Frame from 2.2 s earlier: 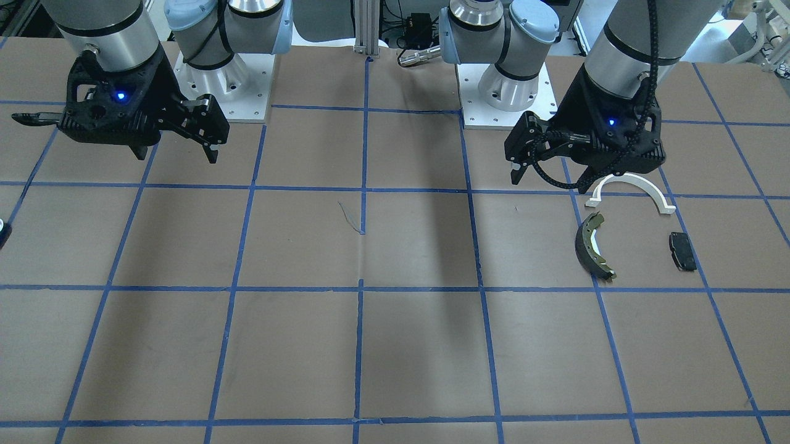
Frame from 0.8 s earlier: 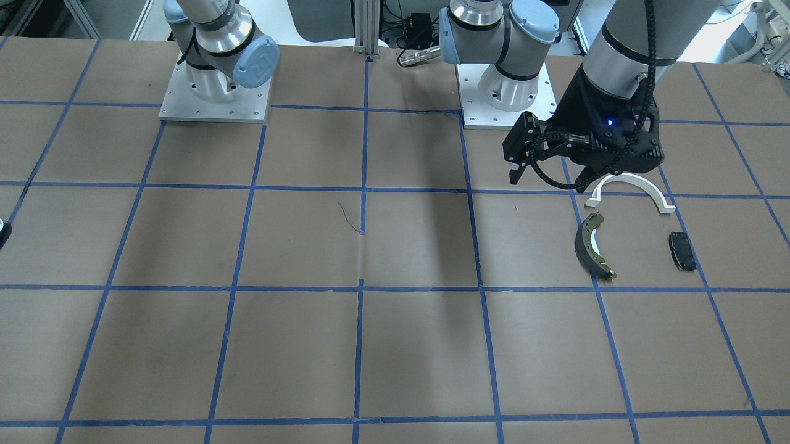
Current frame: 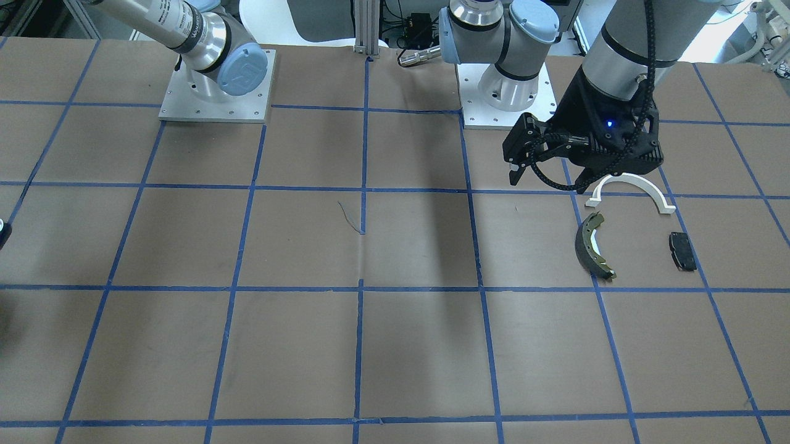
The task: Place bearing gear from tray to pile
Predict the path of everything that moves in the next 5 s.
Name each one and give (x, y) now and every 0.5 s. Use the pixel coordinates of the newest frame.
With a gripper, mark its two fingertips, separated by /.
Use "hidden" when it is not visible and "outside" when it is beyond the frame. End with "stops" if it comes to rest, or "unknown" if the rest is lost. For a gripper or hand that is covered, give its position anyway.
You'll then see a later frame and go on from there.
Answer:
robot's left gripper: (574, 190)/(514, 182) (574, 190)/(514, 182) (575, 190)/(515, 182) (575, 190)/(514, 182) (575, 190)/(515, 182) (575, 189)/(515, 181) (575, 190)/(515, 182) (575, 191)/(515, 183) (575, 191)/(515, 184) (573, 194)/(513, 186) (474, 210)/(418, 204)
robot's right gripper: outside outside outside outside outside (22, 314)/(8, 316) (220, 317)/(207, 318) (373, 274)/(362, 274) (400, 248)/(387, 248) (326, 283)/(280, 288) (123, 296)/(64, 305)

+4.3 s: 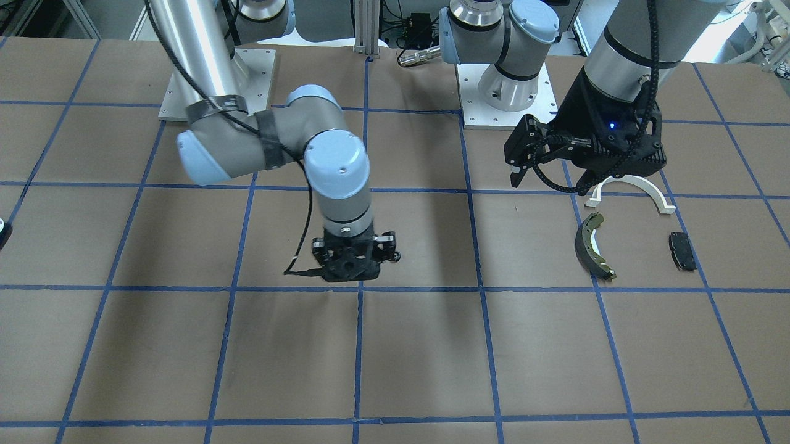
robot's left gripper: (575, 192)/(515, 184) (530, 201)/(471, 195) (427, 230)/(378, 226) (421, 240)/(378, 239) (415, 251)/(374, 250) (414, 254)/(373, 254) (397, 256)/(385, 256) (412, 256)/(400, 255) (524, 226)/(510, 225) (649, 209)/(635, 208) (677, 226)/(665, 225)
robot's right gripper: (376, 264)/(342, 267) (204, 304)/(150, 312) (30, 264)/outside outside outside outside outside outside outside outside outside

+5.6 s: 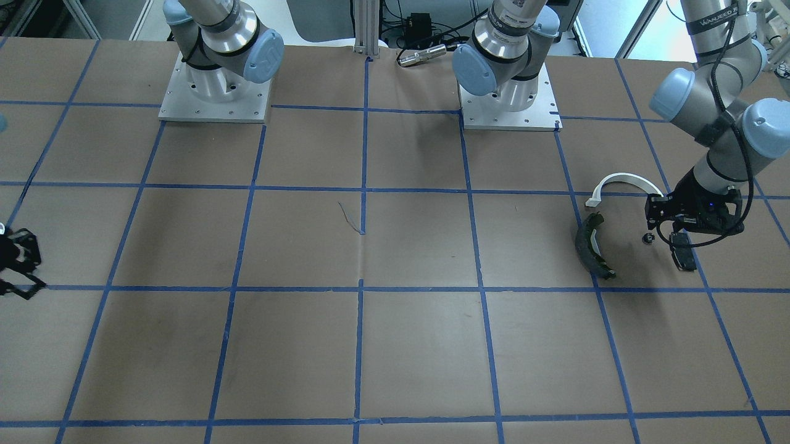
robot's left gripper: (670, 229)/(652, 228) (696, 224)/(650, 219) (667, 213)/(614, 210) (641, 208)/(588, 206) (576, 201)/(526, 207) (474, 227)/(428, 232) (432, 239)/(390, 244) (407, 263)/(364, 266) (402, 272)/(360, 275) (393, 273)/(370, 275) (392, 272)/(381, 272)
robot's right gripper: (44, 284)/(32, 295) (224, 297)/(212, 305) (354, 271)/(342, 275) (384, 256)/(370, 258) (353, 275)/(306, 280) (308, 277)/(250, 279) (274, 254)/(212, 252) (249, 215)/(187, 213) (238, 196)/(175, 193) (245, 195)/(183, 192) (243, 200)/(181, 198)

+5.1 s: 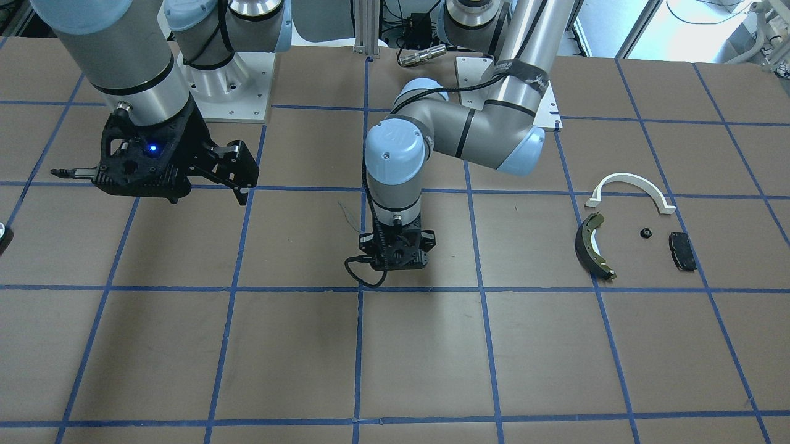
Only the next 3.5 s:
robot's left gripper: (403, 267)/(392, 267) (496, 232)/(484, 232) (629, 221)/(616, 219) (634, 232)/(624, 231) (648, 234)/(625, 232) (672, 219)/(623, 216) (603, 159)/(542, 159) (562, 168)/(503, 170)

